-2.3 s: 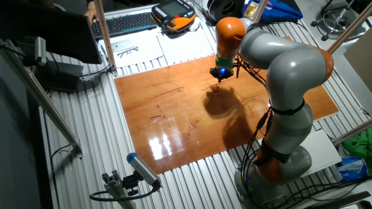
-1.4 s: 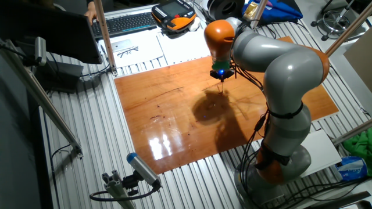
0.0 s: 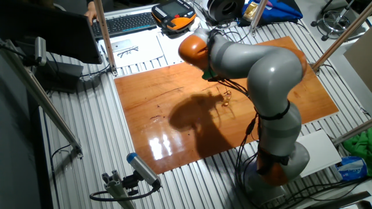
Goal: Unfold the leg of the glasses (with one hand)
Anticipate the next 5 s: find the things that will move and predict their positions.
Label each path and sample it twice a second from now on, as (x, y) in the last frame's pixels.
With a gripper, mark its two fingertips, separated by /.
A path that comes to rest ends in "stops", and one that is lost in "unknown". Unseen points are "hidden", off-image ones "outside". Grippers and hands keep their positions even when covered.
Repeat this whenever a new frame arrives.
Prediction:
thin-framed glasses: (226, 96) (227, 98) (216, 94) (210, 93) (204, 92) (202, 92) (203, 94) (206, 94) (214, 94) (217, 93) (218, 92)
gripper: (222, 80)/(223, 80) (222, 80)/(222, 80) (218, 79)/(218, 79) (214, 79)/(214, 79) (210, 81)/(210, 81) (207, 83)/(207, 83) (204, 85)/(204, 85) (202, 87)/(205, 85) (207, 84)/(210, 83) (211, 85)/(211, 85) (215, 86)/(215, 86)

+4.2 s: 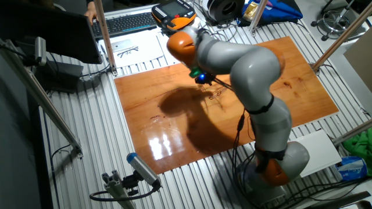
gripper: (210, 84)/(210, 84) (213, 86)/(213, 86) (215, 87)/(215, 87) stops

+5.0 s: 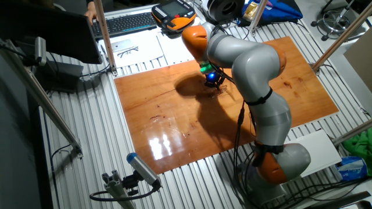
thin-framed glasses: (219, 92) (219, 92) (218, 91) (218, 91) (218, 90) (218, 89) (217, 88) (217, 87) (216, 86) stops

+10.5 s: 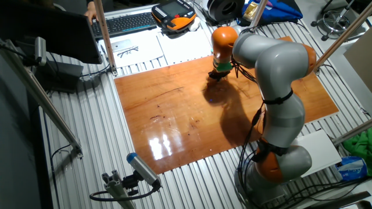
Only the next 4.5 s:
gripper: (217, 80)/(217, 80) (220, 81)/(220, 81) (225, 82)/(225, 82) (224, 81)/(224, 81) (221, 81)/(223, 80) (223, 82)/(228, 81) (225, 83)/(230, 82) stops

